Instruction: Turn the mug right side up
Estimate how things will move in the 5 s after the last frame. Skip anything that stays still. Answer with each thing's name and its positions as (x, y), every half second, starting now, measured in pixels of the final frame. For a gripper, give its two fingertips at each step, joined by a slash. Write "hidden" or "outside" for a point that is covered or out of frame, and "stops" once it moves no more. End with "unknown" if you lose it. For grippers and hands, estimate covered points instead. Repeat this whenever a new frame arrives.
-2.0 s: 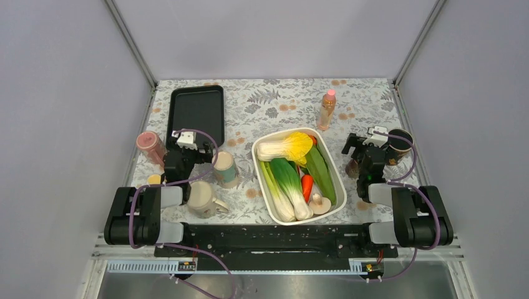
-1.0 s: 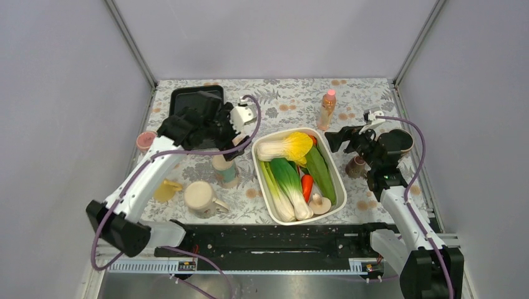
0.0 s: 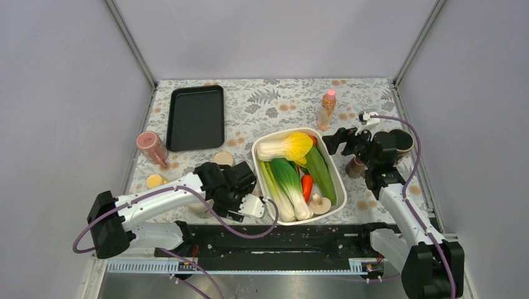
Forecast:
cream mug with green interior: (203, 199) (203, 199) (215, 195) (235, 180) (253, 167) (268, 157) (275, 160) (279, 158) (274, 156) (258, 146) (243, 127)
robot's left gripper: (231, 193)/(224, 211) (224, 203)/(223, 205) (241, 189)/(241, 193) (247, 167)/(248, 171) (258, 145)/(260, 148) (249, 127)/(262, 148) (254, 112)/(271, 136) (264, 134)/(274, 153) (269, 131)/(270, 132) (248, 127)/(249, 128) (236, 116)/(237, 117)
robot's right gripper: (323, 137)/(342, 132) (322, 137)/(342, 132) (322, 137)/(341, 132) (299, 149)/(313, 137) (270, 174)/(275, 160) (266, 171)/(266, 170) (283, 172)/(283, 170) (283, 158)/(282, 156) (278, 158)/(277, 156) (271, 154)/(268, 133) (271, 147)/(272, 125)

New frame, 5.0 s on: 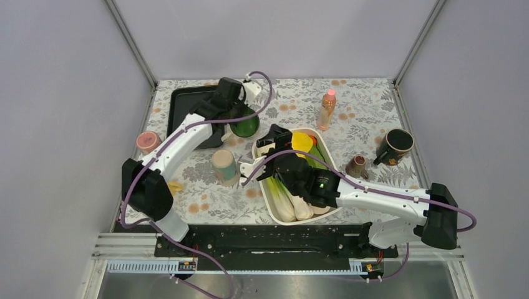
cream mug with green interior: (242, 125) (213, 89) (210, 95) (210, 97) (210, 98) (210, 98) (211, 98) (211, 96) (211, 94) stops
robot's left gripper: (234, 113)/(236, 114) (200, 86)/(201, 86) (197, 98)/(198, 98) (196, 92)/(201, 92) (192, 87)/(212, 87) (190, 89)/(196, 90) (201, 112)/(205, 113) (207, 103)/(212, 104) (208, 114)/(215, 117) (202, 129)/(209, 133) (201, 143)/(208, 147)
robot's right gripper: (270, 148)/(272, 125) (271, 152)/(276, 128) (276, 155)/(282, 132) (278, 155)/(284, 132) (280, 157)/(286, 134) (282, 161)/(288, 138) (284, 162)/(291, 139) (284, 163)/(291, 139) (284, 164)/(292, 140) (285, 168)/(294, 144) (289, 170)/(298, 147)

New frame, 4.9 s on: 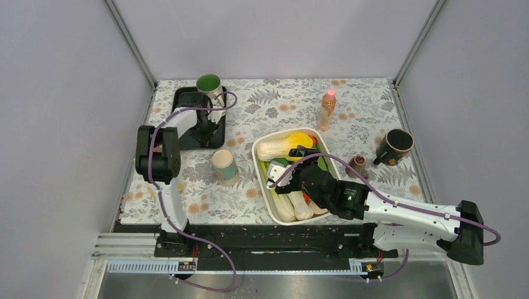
tall beige and teal mug: (226, 168) (226, 168) (226, 168) (226, 168) (225, 170) (219, 178) (219, 178) (219, 178) (220, 181) (227, 185) (227, 182)
robot's left gripper: (202, 142)/(208, 146) (200, 139)/(211, 145) (206, 133)/(223, 142) (218, 138)/(236, 149) (225, 152)/(239, 165) (222, 164)/(232, 179) (206, 134)/(227, 142) (199, 157)/(219, 152) (210, 171)/(221, 167) (236, 176)/(240, 176) (241, 179)/(249, 187)
robot's right gripper: (288, 170)/(297, 146) (289, 171)/(299, 147) (290, 174)/(301, 150) (286, 176)/(298, 153) (287, 177)/(299, 154) (287, 177)/(299, 154) (288, 176)/(301, 154) (288, 176)/(302, 156) (287, 177)/(302, 156) (290, 176)/(305, 156) (296, 181)/(311, 161)

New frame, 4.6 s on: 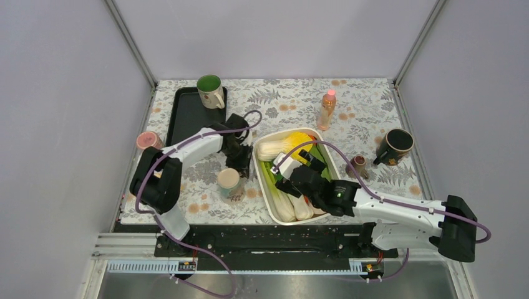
tall beige and teal mug: (230, 184) (226, 181) (222, 178) (219, 173) (221, 163) (222, 153) (226, 152) (231, 151) (238, 156) (243, 164) (247, 171)
robot's left gripper: (244, 176)/(248, 177) (241, 179)/(246, 185) (237, 177)/(240, 180) (231, 162)/(234, 164) (232, 134)/(236, 136) (236, 136)/(238, 138) (239, 138)/(241, 141) (242, 125)/(245, 127) (216, 114)/(235, 128) (245, 133)/(258, 153) (244, 145)/(251, 160)
robot's right gripper: (292, 178)/(307, 158) (297, 181)/(313, 161) (296, 181)/(312, 161) (267, 189)/(280, 166) (240, 174)/(251, 153) (237, 165)/(240, 158) (243, 170)/(243, 170) (237, 160)/(237, 159) (259, 174)/(259, 171) stops

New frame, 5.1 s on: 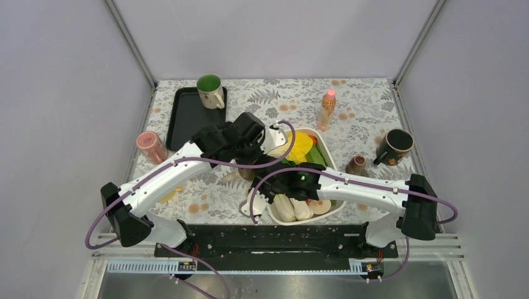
tall beige and teal mug: (247, 169) (234, 149) (220, 128) (208, 110) stops
pink mug: (152, 148) (152, 148) (152, 148) (152, 148) (152, 148) (152, 148) (152, 146) (152, 144) (154, 144) (157, 144) (164, 142)
robot's left gripper: (249, 154)/(250, 155) (219, 134)/(221, 135) (192, 124)/(194, 124) (195, 107)/(197, 106) (183, 96)/(203, 95) (145, 149)/(168, 146) (152, 161)/(165, 152) (158, 157)/(161, 155) (162, 159)/(165, 157) (163, 160)/(166, 158) (168, 157)/(171, 156)
robot's right gripper: (259, 173)/(257, 171) (251, 161)/(240, 142) (254, 157)/(255, 134) (258, 160)/(261, 137) (260, 163)/(265, 139) (263, 175)/(267, 150) (263, 180)/(266, 156) (265, 181)/(268, 156) (262, 183)/(268, 158) (252, 182)/(261, 157) (245, 181)/(255, 157)

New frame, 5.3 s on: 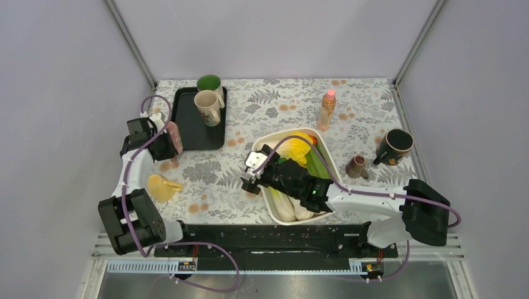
pink mug: (170, 140) (189, 136) (201, 135) (210, 126) (215, 123) (218, 122) (227, 128) (238, 138) (240, 139) (242, 140) (230, 141)
robot's left gripper: (173, 153)/(177, 152) (192, 144)/(195, 144) (207, 146)/(209, 146) (216, 129)/(219, 129) (223, 122)/(224, 121) (227, 123)/(228, 122) (228, 122)/(230, 119) (194, 100)/(218, 104) (219, 120)/(241, 137) (234, 123)/(241, 129) (230, 128)/(231, 129)
robot's right gripper: (241, 176)/(254, 152) (229, 171)/(244, 149) (226, 168)/(242, 147) (218, 162)/(234, 140) (213, 142)/(233, 126) (220, 130)/(240, 118) (234, 125)/(236, 124) (246, 140)/(248, 138) (245, 130)/(248, 129) (248, 135)/(252, 134) (240, 137)/(256, 136)

